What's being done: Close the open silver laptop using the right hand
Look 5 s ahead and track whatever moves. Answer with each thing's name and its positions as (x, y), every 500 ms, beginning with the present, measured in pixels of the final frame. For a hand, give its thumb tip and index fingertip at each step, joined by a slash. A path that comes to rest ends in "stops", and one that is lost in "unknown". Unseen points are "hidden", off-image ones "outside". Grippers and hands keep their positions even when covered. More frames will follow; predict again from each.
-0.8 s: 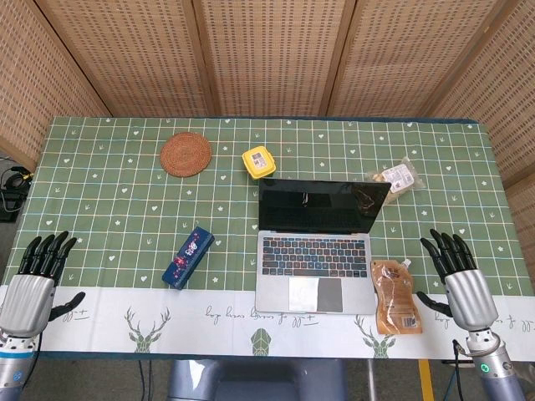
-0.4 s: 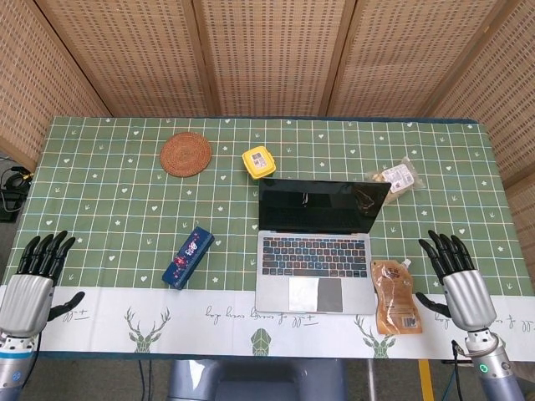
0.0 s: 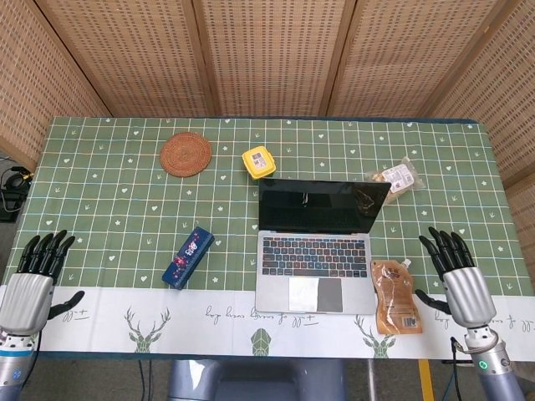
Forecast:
silver laptop: (318, 246) (318, 246) (318, 246) (318, 246) (318, 246) (317, 255) (316, 264) (315, 271) stops
left robot hand: (83, 292)/(74, 237) (81, 291)/(71, 235) (77, 287)/(64, 231) (79, 286)/(69, 229) (79, 287)/(69, 229) (80, 289)/(71, 231) stops
right robot hand: (416, 291)/(420, 236) (405, 246)/(394, 208) (381, 209)/(367, 170) (365, 199)/(342, 160) (360, 197)/(339, 169) (356, 207)/(337, 182) (353, 219)/(335, 195) (354, 233)/(336, 210) (351, 250)/(333, 228) (347, 266)/(328, 247) (345, 277)/(326, 259)

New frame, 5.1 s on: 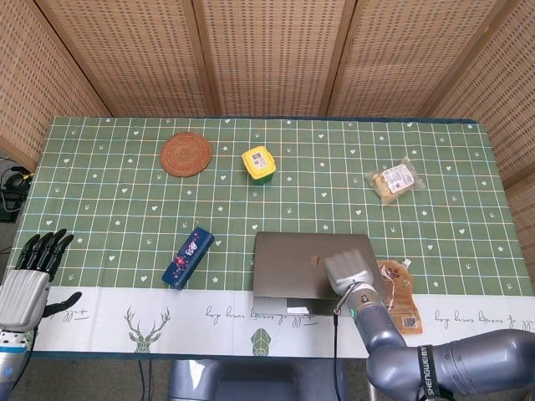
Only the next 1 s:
right robot hand: (344, 279)/(325, 261) (345, 285)/(328, 267) (346, 290)/(329, 274)

